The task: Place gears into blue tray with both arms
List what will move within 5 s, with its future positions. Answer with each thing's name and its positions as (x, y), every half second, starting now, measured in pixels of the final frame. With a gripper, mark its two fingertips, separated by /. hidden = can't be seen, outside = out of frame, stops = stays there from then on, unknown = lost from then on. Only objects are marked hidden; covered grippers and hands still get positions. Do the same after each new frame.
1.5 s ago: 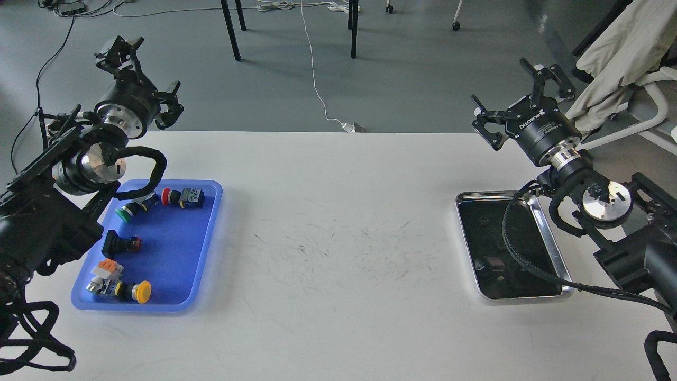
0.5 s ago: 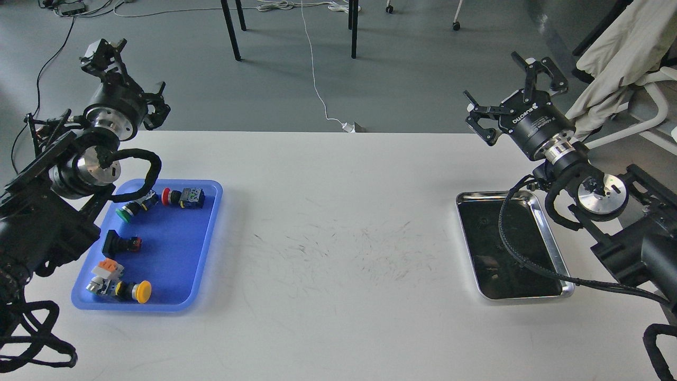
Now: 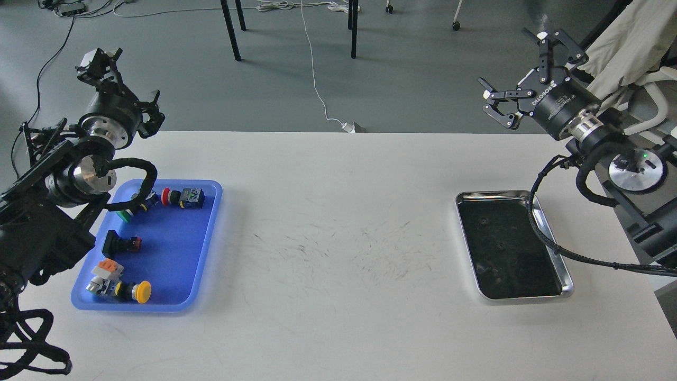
small black gear: (482, 220) (482, 220) (482, 220) (482, 220) (482, 220) (477, 220) (472, 220) (468, 219) (437, 193) (337, 193) (310, 198)
robot's left gripper: (115, 54)/(153, 91) (103, 43)/(142, 82) (96, 41)/(136, 80) (96, 44)/(136, 82) (93, 47)/(133, 85) (87, 45)/(128, 83) (87, 45)/(127, 83) (87, 45)/(127, 83) (86, 45)/(127, 83) (89, 41)/(130, 79) (80, 38)/(122, 77)
robot's right gripper: (517, 25)/(479, 72) (419, 101)/(450, 132) (451, 175)/(494, 182) (468, 205)/(510, 205) (484, 216)/(524, 215) (474, 219)/(510, 217) (476, 223)/(505, 222) (479, 222)/(486, 221) (453, 186)/(455, 186) (330, 199)/(332, 199) (310, 197)/(312, 197)

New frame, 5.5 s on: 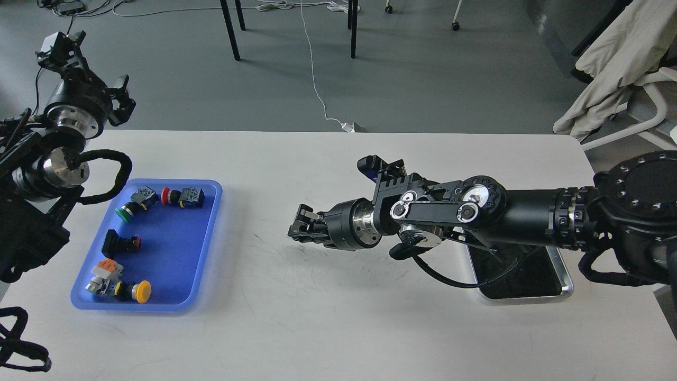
small black gear: (293, 232) (304, 258) (308, 262) (308, 262) (308, 262) (308, 262) (308, 262) (308, 262) (308, 262) (308, 261) (278, 235)
robot's left gripper: (78, 37)/(121, 76) (77, 38)/(119, 77) (79, 39)/(120, 78) (79, 33)/(119, 73) (123, 8)/(153, 54) (185, 26)/(194, 73) (270, 191)/(241, 187) (299, 249)/(271, 228) (319, 266)/(294, 245) (309, 265)/(306, 262) (284, 247)/(283, 246)
robot's right gripper: (295, 232)/(297, 233) (295, 243)/(314, 254) (294, 210)/(322, 230) (331, 69)/(339, 115) (521, 34)/(482, 78) (577, 70)/(525, 101) (569, 82)/(519, 113) (560, 86)/(512, 119) stops

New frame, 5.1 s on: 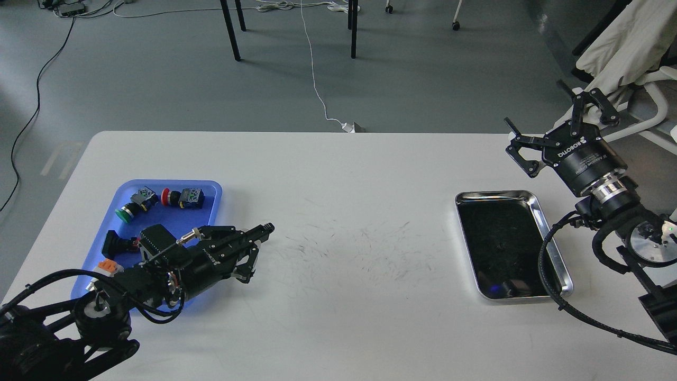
small black gear: (269, 228) (197, 224) (155, 236) (164, 232) (158, 226) stops
robot's left gripper: (266, 234)/(265, 233) (183, 248)/(182, 247) (154, 244)/(148, 242) (183, 229)/(156, 220) (177, 158)/(143, 154) (167, 48)/(164, 87) (176, 40)/(194, 83) (180, 56)/(196, 98) stops
robot's right gripper: (557, 83)/(509, 117) (559, 83)/(511, 116) (559, 80)/(510, 114) (559, 80)/(511, 114) (560, 77)/(512, 112) (559, 53)/(516, 98) (491, 175)/(522, 198) (499, 236)/(537, 241) (484, 247)/(510, 250) (497, 250)/(497, 251) (490, 244)/(502, 244)

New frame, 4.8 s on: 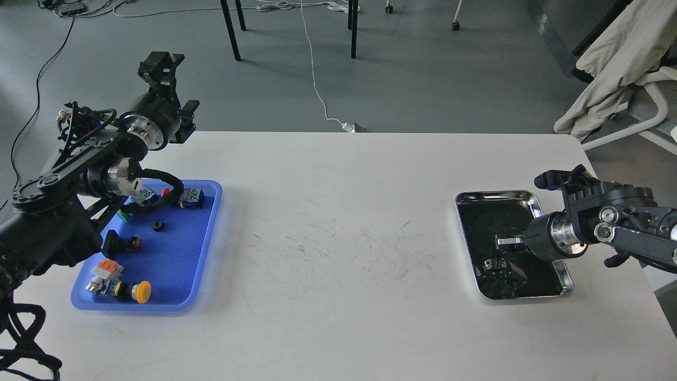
small black gear: (489, 240) (489, 240) (489, 240) (489, 240) (484, 237) (464, 189) (331, 215) (287, 231) (276, 250) (285, 269) (286, 272)
robot's left gripper: (177, 58)/(193, 100) (177, 58)/(193, 100) (175, 58)/(191, 100) (176, 58)/(192, 100) (174, 58)/(191, 100) (173, 58)/(189, 99) (172, 57)/(189, 99) (170, 55)/(187, 96) (164, 53)/(181, 95) (165, 55)/(182, 97) (168, 57)/(183, 99)
robot's right gripper: (497, 248)/(497, 248) (481, 235)/(519, 236) (482, 232)/(520, 233) (477, 237)/(509, 236) (485, 238)/(492, 238) (465, 187)/(466, 187) (330, 215)/(331, 216) (290, 232)/(291, 232) (277, 247)/(278, 248) (277, 260)/(302, 278) (258, 193)/(282, 226)

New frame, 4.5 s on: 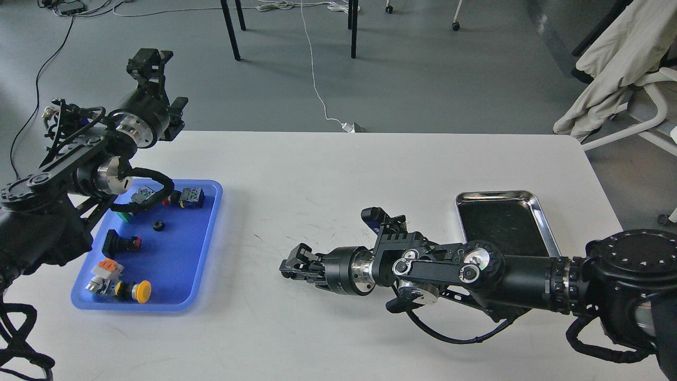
small black gear: (286, 270) (286, 272) (286, 275) (286, 276) (286, 276) (286, 276) (286, 275) (213, 228) (180, 239) (169, 249) (168, 251)
robot's left gripper: (165, 55)/(182, 97) (169, 56)/(183, 98) (201, 56)/(201, 97) (305, 208)/(273, 191) (314, 274)/(288, 242) (304, 282)/(291, 268) (293, 278)/(292, 276) (214, 220)/(212, 218) (181, 239)/(176, 237) (184, 245)/(147, 232) (170, 85)/(150, 111)
robot's right gripper: (277, 260)/(302, 278) (258, 190)/(281, 223) (514, 41)/(478, 89) (619, 109)/(566, 137) (615, 100)/(562, 129) (619, 95)/(565, 124) (620, 93)/(566, 122) (623, 79)/(568, 109) (624, 72)/(568, 104) (617, 76)/(563, 108) (601, 63)/(548, 98)

